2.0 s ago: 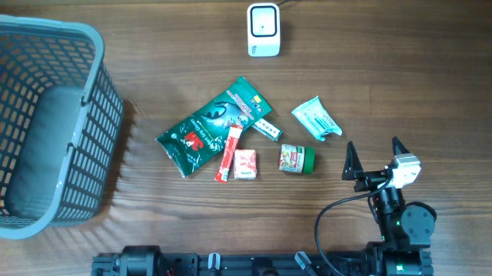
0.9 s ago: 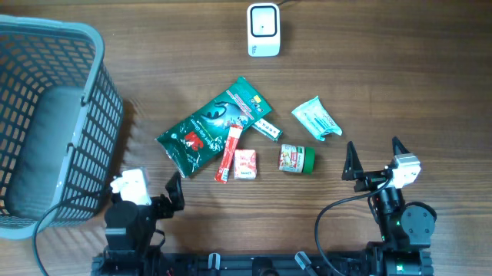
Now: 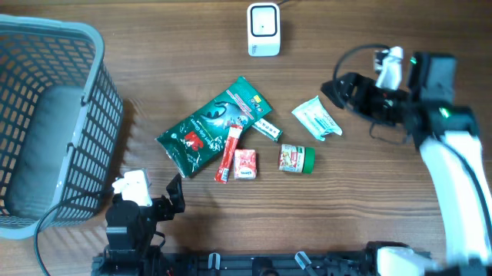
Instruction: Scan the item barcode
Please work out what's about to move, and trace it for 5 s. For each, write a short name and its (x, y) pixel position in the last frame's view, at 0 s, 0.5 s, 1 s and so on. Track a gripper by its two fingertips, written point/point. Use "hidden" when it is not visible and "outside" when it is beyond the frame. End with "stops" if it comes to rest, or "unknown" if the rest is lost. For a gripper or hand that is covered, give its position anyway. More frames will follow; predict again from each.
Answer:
light teal wipes packet: (317, 118) (317, 118) (308, 131) (306, 101) (308, 100) (298, 110) (279, 126) (263, 80) (268, 39) (279, 32) hidden
robot's right gripper: (323, 87)/(348, 100) (321, 118)/(340, 143) (318, 138)/(319, 139) (314, 107)/(314, 108) (303, 106)/(303, 107) (313, 123)/(313, 124) (290, 129)/(290, 130) (277, 84)/(278, 85) (280, 34)/(281, 35) (323, 35)/(324, 36) (487, 97)/outside

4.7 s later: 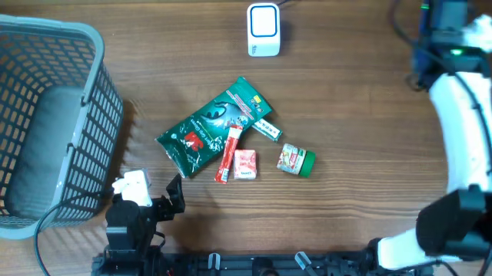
small jar with green lid: (296, 160) (296, 160) (296, 160) (296, 160) (296, 159) hidden hidden (292, 172) (290, 190) (287, 185) (287, 183)
robot's right gripper: (448, 58)/(448, 59) (456, 56)/(476, 90) (298, 122)/(334, 129) (282, 164)/(302, 142) (290, 166)/(310, 151) (276, 140)/(309, 148) (280, 166)/(309, 168) (268, 187)/(292, 194) (285, 205)/(311, 208) (278, 190)/(316, 190) (291, 153)/(331, 130)

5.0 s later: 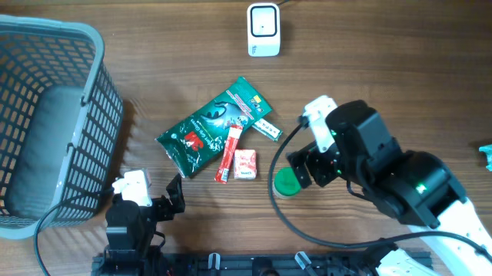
small jar with green lid: (287, 183) (287, 184) (293, 172) (301, 154) (301, 154) (301, 154) (296, 155) (297, 143) (299, 134) (303, 138) (293, 139)
robot's right gripper: (289, 155)/(328, 130) (269, 190)/(292, 164) (276, 187)/(295, 173) (288, 137)/(319, 147) (282, 130)/(321, 128) (282, 154)/(317, 146) (283, 159)/(307, 156) (292, 139)/(319, 129) (289, 121)/(322, 136) (289, 131)/(313, 141) (273, 127)/(295, 140)

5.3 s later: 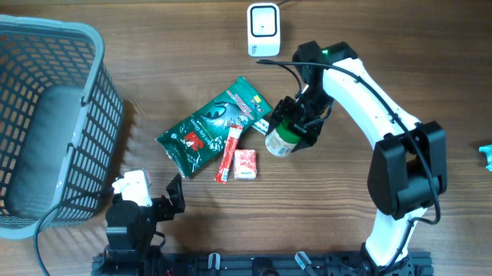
small jar with green lid: (284, 138) (265, 71) hidden hidden (482, 123) stops
small red and white tissue pack: (245, 164) (245, 164) (245, 164) (245, 164) (245, 164) (245, 164) (249, 165) (257, 168) (266, 171) (277, 177) (295, 187)
robot's right gripper: (269, 135)/(290, 149) (254, 37)/(277, 44) (248, 0)/(271, 1) (347, 0)/(371, 7) (473, 111)/outside (352, 33)/(380, 53) (239, 159)/(266, 159) (241, 167)/(256, 167) (275, 175)/(301, 166) (260, 173)/(283, 164) (296, 185)/(298, 186)

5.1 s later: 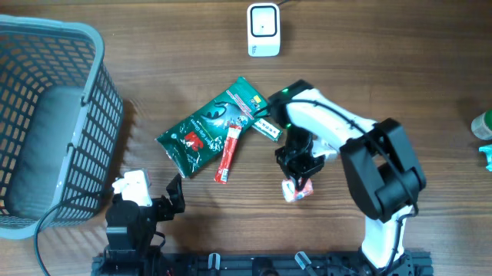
small red and white tissue pack: (298, 189) (290, 181) (290, 182) (296, 198) (282, 165) (264, 37) (268, 16) hidden hidden hidden (467, 77)
robot's right gripper: (297, 188)/(299, 189) (294, 161)/(301, 186) (286, 176)/(286, 177) (293, 197)/(293, 198) (275, 164)/(276, 165) (264, 19)/(264, 20) (265, 11)/(266, 12) outside outside (460, 54)/(488, 81) (254, 93)/(278, 99)

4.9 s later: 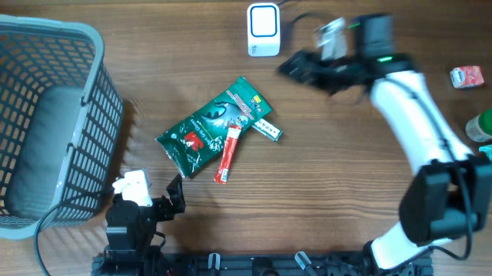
red stick sachet: (228, 154) (228, 154) (228, 154) (225, 156) (231, 155) (253, 126) (268, 51) (265, 9) hidden hidden (435, 86)
robot's right gripper: (275, 74)/(298, 83) (230, 154)/(249, 152) (225, 152)/(237, 152) (224, 147)/(230, 147) (229, 151)/(229, 151) (258, 112)/(259, 112) (276, 40)/(276, 40) (263, 13)/(263, 13) (241, 20)/(242, 20) (321, 7)/(322, 7) (472, 79)/(484, 85)

